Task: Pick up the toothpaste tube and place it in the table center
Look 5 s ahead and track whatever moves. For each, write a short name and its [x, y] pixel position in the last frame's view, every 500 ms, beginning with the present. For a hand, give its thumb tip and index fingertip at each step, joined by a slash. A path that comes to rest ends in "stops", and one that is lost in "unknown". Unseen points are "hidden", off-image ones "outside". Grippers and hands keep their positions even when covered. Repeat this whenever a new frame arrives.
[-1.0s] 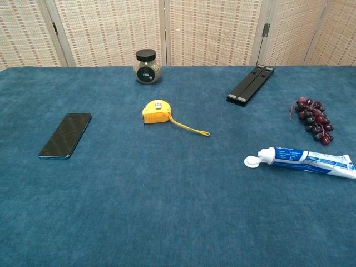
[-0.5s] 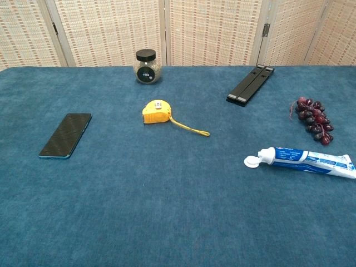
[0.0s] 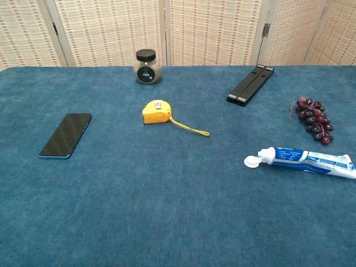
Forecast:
blue and white toothpaste tube: [303, 161] [303, 161] [303, 161] [301, 160] [280, 138] [210, 93] [157, 82] [140, 84] [139, 88] [137, 96] [134, 92]
left robot hand: outside outside outside outside outside outside [40, 71]/[32, 7] [66, 68]/[57, 6] [79, 66]/[70, 7] [79, 58]/[68, 1] [60, 19]/[72, 3]
right robot hand: outside [326, 167]/[304, 133] [310, 168]/[295, 147] [298, 163]/[290, 149] [279, 141]/[274, 125] [216, 98]/[212, 76] [161, 87]/[160, 65] [144, 87]/[141, 66] [141, 92]/[139, 70] [139, 100]/[137, 78] [136, 96]/[135, 75]

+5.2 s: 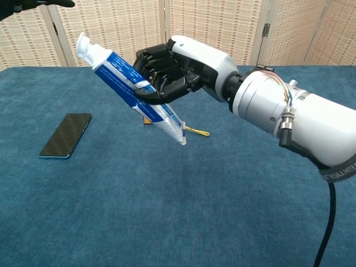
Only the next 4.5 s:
blue and white toothpaste tube: [133, 88] [110, 89] [95, 87] [95, 90] [102, 95] [137, 113] [209, 137] [226, 142] [221, 153] [219, 152]
left robot hand: [50, 0]/[74, 4] [60, 0]/[89, 7] [74, 0]/[112, 2] [98, 0]/[137, 6] [94, 7]/[133, 14] [65, 0]/[107, 2] [38, 1]/[80, 6] [31, 2]/[68, 11] [14, 0]/[51, 7] outside
right robot hand: [135, 93]/[134, 72] [113, 93]/[113, 72] [99, 91]/[100, 71] [96, 92]/[96, 72] [98, 93]/[97, 78] [134, 113]/[130, 98] [202, 139]/[194, 127] [226, 139]/[213, 122] [267, 120]/[236, 76] [355, 83]/[338, 43]

